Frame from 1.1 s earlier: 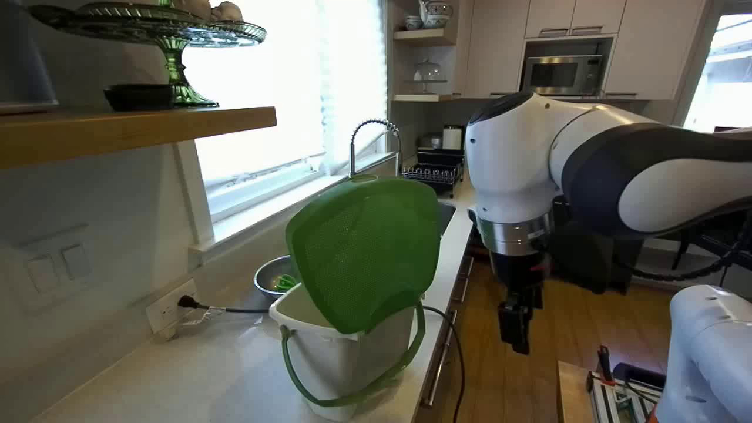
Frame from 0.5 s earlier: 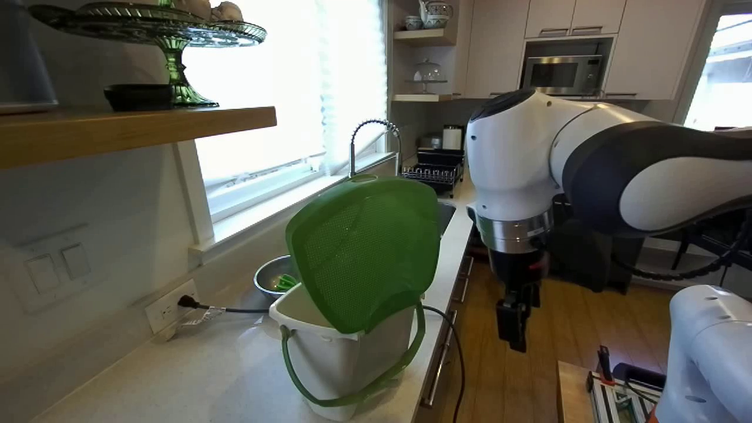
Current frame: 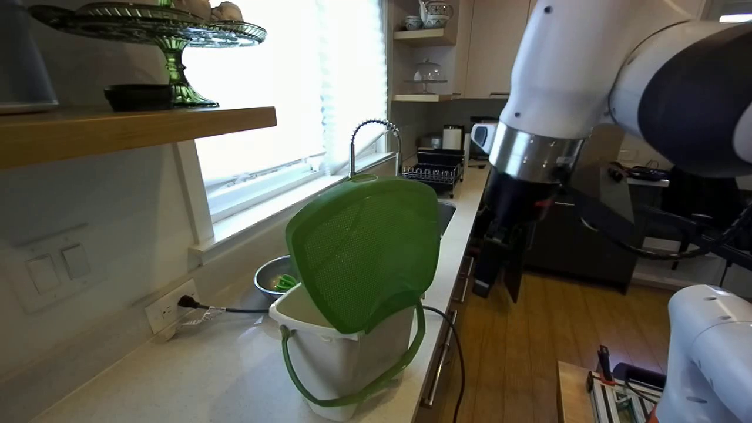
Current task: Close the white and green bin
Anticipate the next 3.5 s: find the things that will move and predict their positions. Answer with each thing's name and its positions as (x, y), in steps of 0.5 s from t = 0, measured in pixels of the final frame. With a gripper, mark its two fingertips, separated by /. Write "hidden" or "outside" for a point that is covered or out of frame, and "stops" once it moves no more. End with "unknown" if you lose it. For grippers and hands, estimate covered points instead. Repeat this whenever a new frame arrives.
green bin lid: (364, 253) (364, 253) (364, 253) (363, 257) (354, 277) (347, 293) stops
black robot gripper: (479, 294)/(481, 286) (446, 274)/(449, 267) (413, 253)/(418, 249) (383, 238)/(389, 236) (368, 242)/(373, 239) (354, 241)/(359, 238) (353, 218)/(355, 227) (355, 216)/(354, 227)

